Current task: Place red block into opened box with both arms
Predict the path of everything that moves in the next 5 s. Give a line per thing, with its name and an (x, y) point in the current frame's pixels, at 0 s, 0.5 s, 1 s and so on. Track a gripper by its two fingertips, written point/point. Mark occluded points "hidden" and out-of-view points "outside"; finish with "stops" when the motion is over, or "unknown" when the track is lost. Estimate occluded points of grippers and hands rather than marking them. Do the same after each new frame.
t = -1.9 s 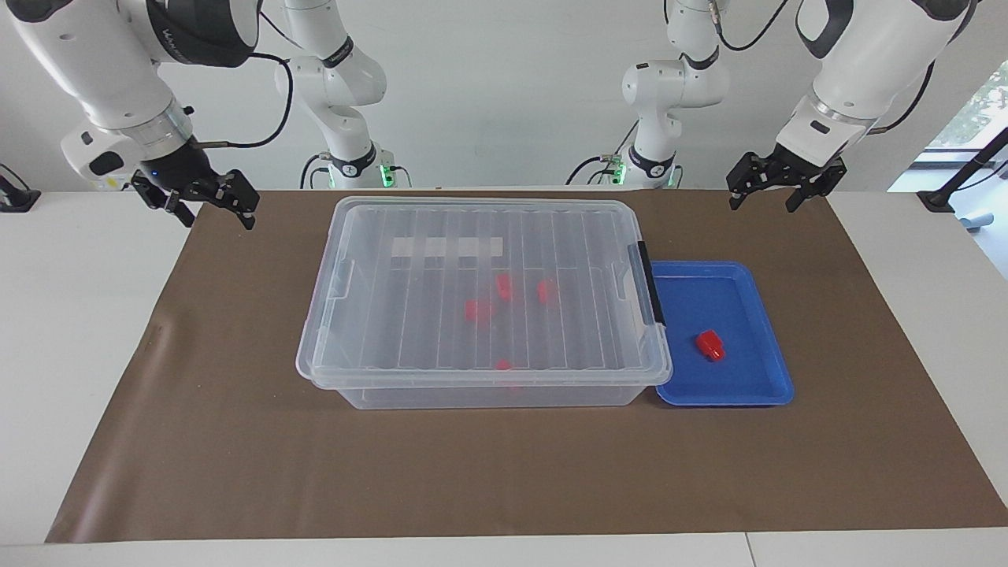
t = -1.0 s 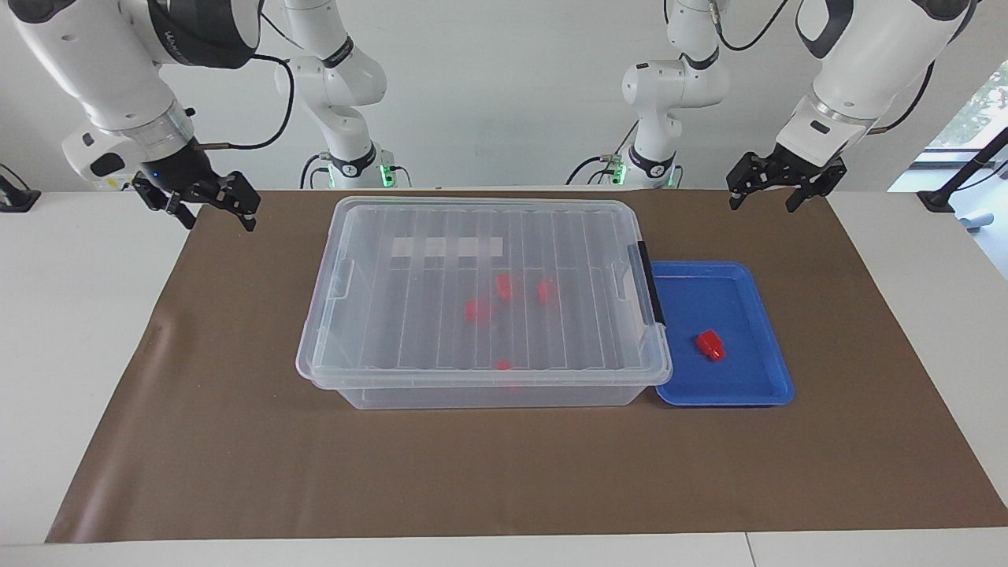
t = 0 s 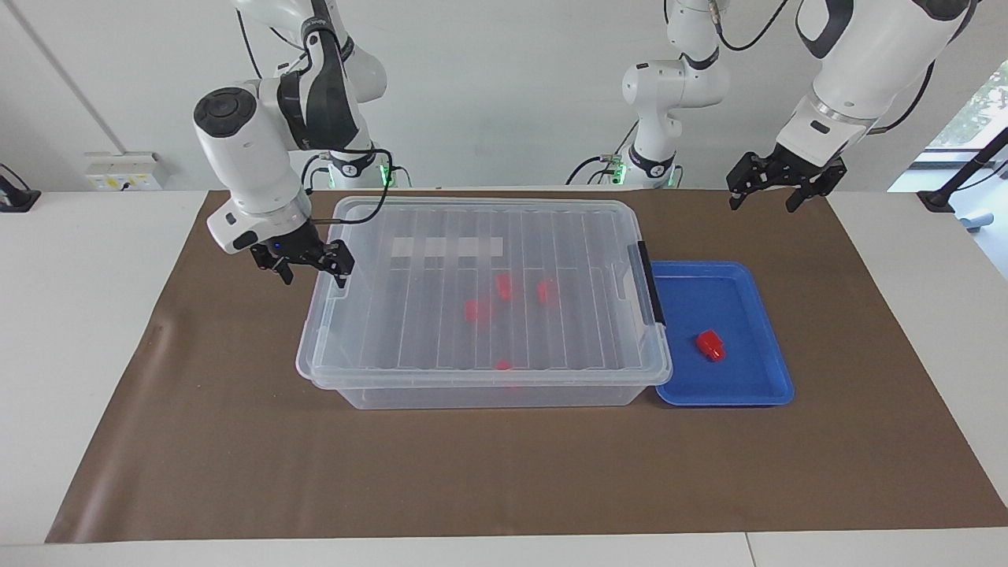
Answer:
clear plastic lid: (485, 288) (484, 288) (456, 288) (423, 288) (391, 288) (366, 288) (356, 288) stops
red block: (710, 345) (710, 345) (710, 345) (710, 345) (710, 345) (710, 345) (710, 345) (710, 345) (710, 346) (723, 334) (709, 290)
robot's left gripper: (739, 204)/(792, 206) (739, 204)/(792, 206) (739, 204)/(792, 206) (739, 211)/(792, 213) (729, 254)/(776, 249) (707, 305)/(747, 295) (696, 337)/(731, 327) (691, 350)/(718, 341) (703, 344)/(716, 340) (714, 335)/(728, 331) (706, 282)/(724, 279)
robot's right gripper: (291, 281)/(341, 284) (281, 284)/(329, 287) (254, 284)/(302, 285) (220, 284)/(270, 283) (188, 281)/(238, 278) (165, 277)/(216, 273) (153, 276)/(204, 272) (149, 276)/(201, 272) (157, 265)/(212, 259) (203, 223)/(261, 220) (209, 217)/(266, 215)

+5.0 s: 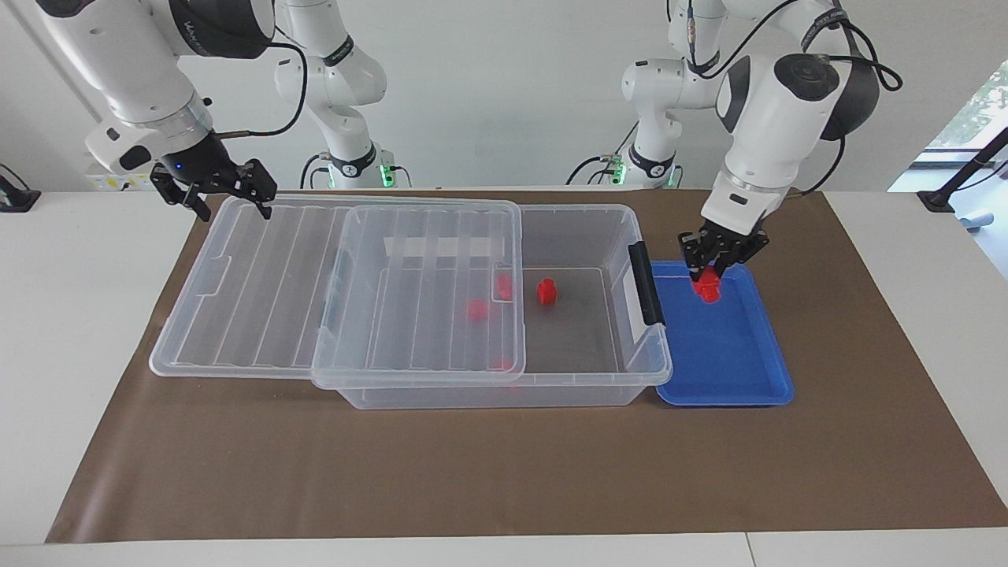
clear plastic lid: (353, 288) (353, 288) (353, 288) (353, 288) (353, 288) (353, 288) (353, 288) (353, 288) (353, 288) (394, 291) (440, 291)
red block: (707, 285) (627, 283) (594, 318) (580, 341) stops
robot's left gripper: (700, 279)/(718, 277) (616, 278)/(633, 276) (585, 313)/(601, 312) (572, 339)/(587, 336) (570, 344)/(588, 340) (564, 330)/(606, 322) (587, 287)/(632, 279) (671, 274)/(719, 269) (724, 270)/(774, 267) (746, 262)/(796, 261) (754, 243)/(807, 243)
robot's right gripper: (209, 217)/(266, 215) (209, 217)/(266, 215) (208, 216)/(265, 215) (205, 216)/(262, 215) (205, 217)/(261, 215) (198, 229)/(220, 228) (151, 245)/(152, 245) (163, 285)/(164, 285) (179, 292)/(179, 292) (223, 300)/(223, 300) (272, 301)/(273, 301)

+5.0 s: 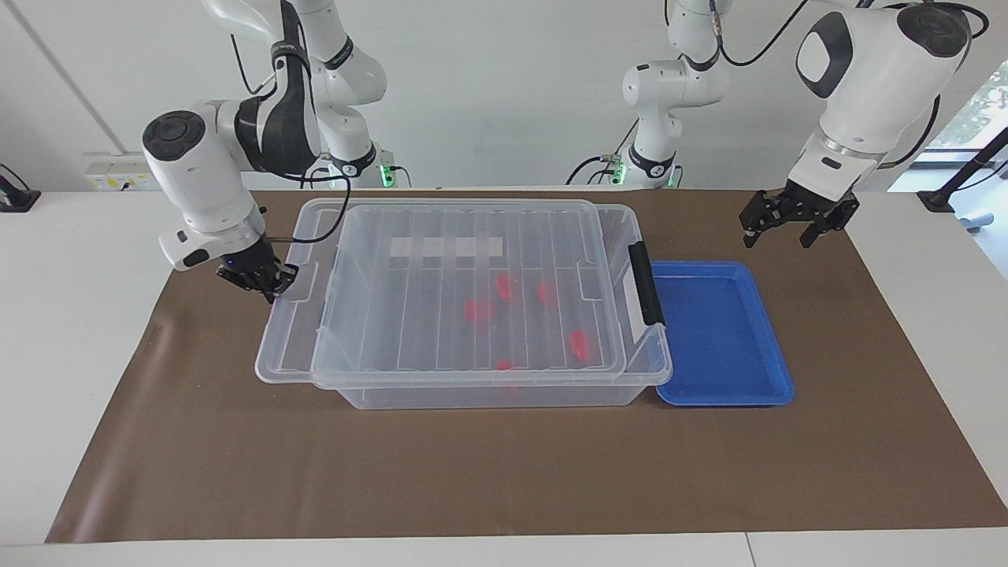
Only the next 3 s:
clear plastic lid: (444, 291) (468, 290) (487, 292) stops
robot's left gripper: (754, 242)/(807, 242) (751, 210)/(805, 210) stops
robot's right gripper: (276, 300)/(276, 300) (299, 298)/(300, 298) (320, 296)/(320, 296) (318, 294)/(319, 294) (271, 271)/(282, 272) (209, 219)/(265, 222) (194, 218)/(251, 223)

